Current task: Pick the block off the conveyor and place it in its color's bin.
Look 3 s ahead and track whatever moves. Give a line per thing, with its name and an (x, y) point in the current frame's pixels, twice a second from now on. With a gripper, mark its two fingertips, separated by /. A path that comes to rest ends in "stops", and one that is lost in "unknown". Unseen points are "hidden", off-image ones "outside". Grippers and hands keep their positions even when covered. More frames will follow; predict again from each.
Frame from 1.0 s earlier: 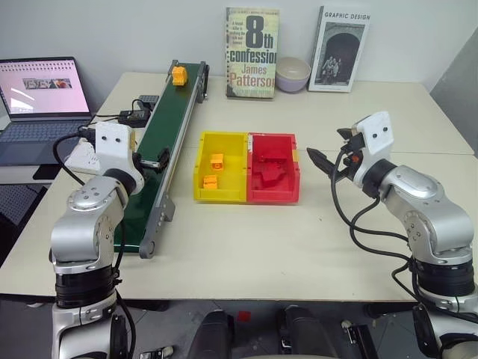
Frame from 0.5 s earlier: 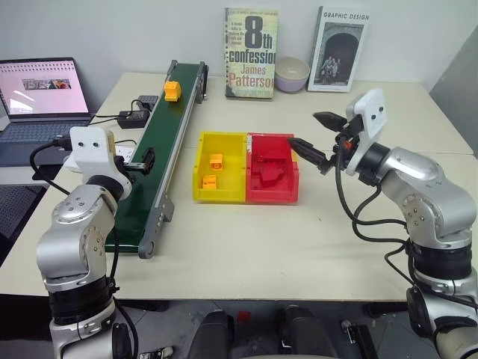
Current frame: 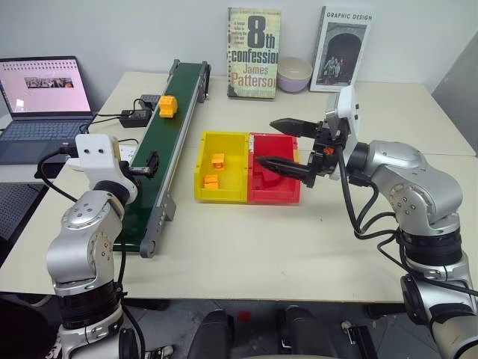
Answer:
orange-yellow toy block: (168, 106) (160, 124) (152, 146) (169, 142) (186, 138) (215, 149) (228, 177)
left gripper: (111, 151)/(156, 152) (128, 149)/(170, 150) (137, 147)/(176, 147) (158, 140)/(191, 142) (179, 133)/(206, 138) (208, 134)/(230, 145) (214, 132)/(235, 153)
right gripper: (270, 123)/(255, 159) (258, 127)/(246, 169) (263, 134)/(250, 176) (270, 134)/(255, 174) (277, 134)/(260, 173) (286, 140)/(266, 177) (297, 144)/(276, 178)

